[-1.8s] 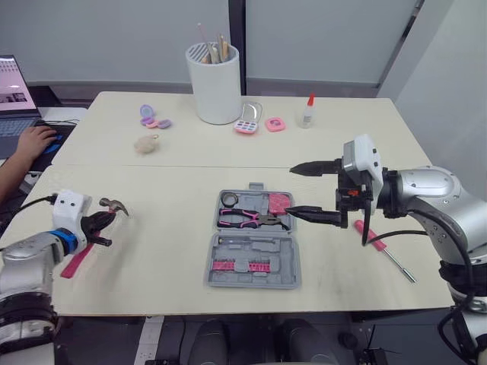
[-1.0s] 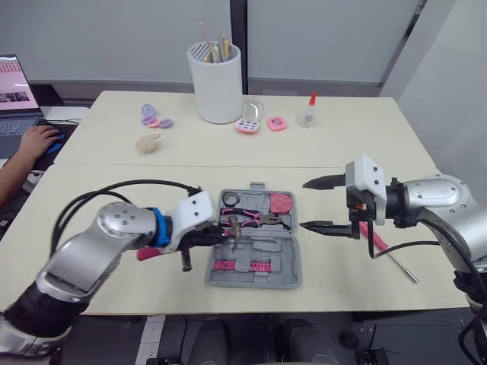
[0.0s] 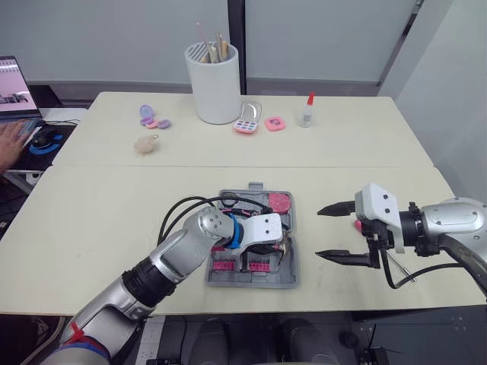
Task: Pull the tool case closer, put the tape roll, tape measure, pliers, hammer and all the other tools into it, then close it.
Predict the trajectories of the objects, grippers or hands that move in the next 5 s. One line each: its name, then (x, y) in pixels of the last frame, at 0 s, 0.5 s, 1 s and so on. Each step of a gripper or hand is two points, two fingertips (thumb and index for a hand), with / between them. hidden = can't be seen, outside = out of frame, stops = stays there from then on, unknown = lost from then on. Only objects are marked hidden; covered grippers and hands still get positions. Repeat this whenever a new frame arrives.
left gripper: (280, 247)/(280, 251) (281, 249)/(281, 254) (279, 249)/(279, 255) (269, 245)/(272, 253) (261, 243)/(263, 249) (253, 242)/(253, 245) (251, 249)/(251, 252) (254, 249)/(254, 252) (241, 243)/(243, 250) (168, 212)/(181, 236) (129, 203)/(149, 228)
right gripper: (317, 213)/(315, 253) (320, 215)/(317, 255) (322, 217)/(318, 255) (323, 216)/(319, 254) (323, 215)/(319, 253) (322, 212)/(319, 251) (324, 213)/(321, 252) (324, 214)/(321, 252) (331, 211)/(327, 248) (363, 195)/(356, 228) (391, 193)/(378, 221)

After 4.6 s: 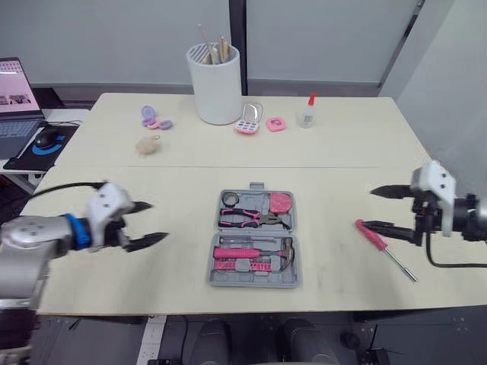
pink-handled screwdriver: (384, 248) (384, 248) (384, 248) (384, 248) (384, 248) (384, 248) (370, 248) (353, 247) (336, 247) (293, 260) (253, 273)
left gripper: (154, 205)/(169, 233) (123, 202)/(144, 227) (93, 199)/(119, 220) (96, 195)/(122, 217) (232, 189)/(240, 233) (262, 196)/(266, 244) (258, 202)/(259, 250) (251, 207)/(248, 254) (243, 211)/(238, 258) (215, 234)/(206, 284) (186, 256)/(175, 309)
right gripper: (370, 192)/(361, 224) (396, 193)/(383, 220) (423, 193)/(404, 216) (440, 198)/(418, 219) (419, 221)/(402, 244) (390, 231)/(373, 250) (368, 235)/(355, 251) (349, 238)/(340, 250) (330, 241)/(326, 250) (288, 255)/(287, 262) (249, 270)/(249, 276)

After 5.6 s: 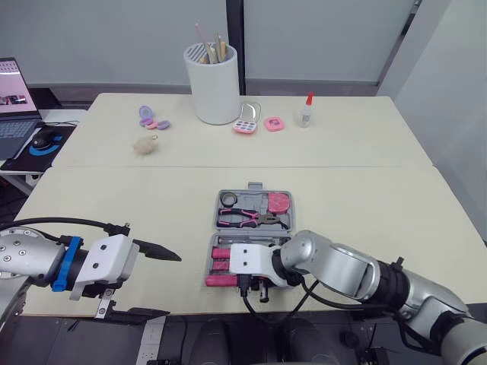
left gripper: (182, 260)/(170, 313) (181, 263)/(168, 316) (182, 260)/(170, 312) (183, 253)/(173, 304) (184, 251)/(174, 302) (177, 245)/(170, 293) (138, 217)/(144, 256) (110, 194)/(125, 225) (140, 201)/(149, 222) (178, 220)/(181, 227) (207, 229)/(207, 231)
right gripper: (243, 278)/(243, 283) (246, 273)/(247, 280) (246, 267)/(247, 279) (249, 258)/(248, 263) (248, 264)/(247, 268) (259, 260)/(257, 266) (320, 217)/(315, 237) (369, 185)/(361, 216) (353, 197)/(349, 220) (324, 217)/(322, 225) (300, 229)/(300, 232)

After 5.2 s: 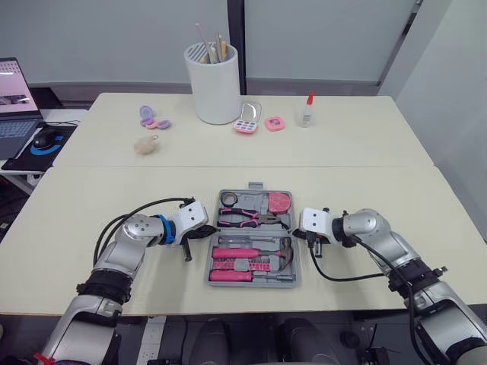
pink-handled claw hammer: (254, 253) (256, 259) (256, 273) (256, 273) (256, 273) (256, 273) (256, 273) (255, 274) stops
pink-handled screwdriver: (250, 277) (253, 283) (254, 300) (254, 300) (254, 300) (254, 300) (254, 300) (253, 301) stops
grey plastic tool case: (254, 239) (257, 243) (257, 257) (258, 257) (258, 257) (259, 257) (259, 257) (257, 258) (254, 260) stops
left gripper: (217, 228)/(217, 230) (222, 235)/(222, 237) (221, 248)/(221, 250) (216, 254)/(216, 256) (211, 259)/(211, 262) (224, 270)/(224, 273) (250, 285)/(250, 288) (254, 288)/(254, 291) stops
right gripper: (292, 232)/(292, 234) (291, 234)/(291, 236) (293, 247)/(293, 249) (305, 233)/(304, 235) (317, 219)/(316, 222) (315, 214)/(313, 216) (303, 214)/(301, 216) (288, 211)/(288, 214) (279, 210)/(281, 213) (276, 204)/(278, 207) (276, 200)/(277, 202)
human hand: outside outside outside outside (40, 129)/(58, 128) (39, 130)/(57, 129) (37, 131)/(54, 130) (36, 136)/(54, 134) (31, 141)/(49, 139) stops

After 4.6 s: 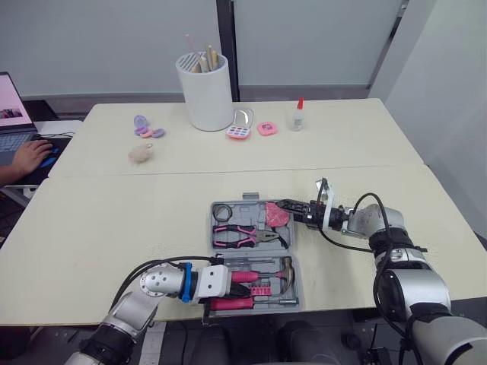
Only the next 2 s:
grey plastic tool case: (253, 258) (253, 259) (255, 270) (256, 278) (258, 283)
left gripper: (251, 290)/(251, 294) (251, 290)/(251, 294) (204, 296)/(204, 299) (171, 276)/(175, 285) (160, 218)/(175, 242)
right gripper: (275, 202)/(277, 205) (276, 199)/(277, 202) (281, 218)/(281, 220) (297, 221)/(294, 229) (330, 200)/(320, 225)
human hand: (30, 142)/(47, 141) (30, 142)/(47, 140) (30, 137)/(48, 136) (30, 133)/(48, 132) (32, 129)/(49, 128)

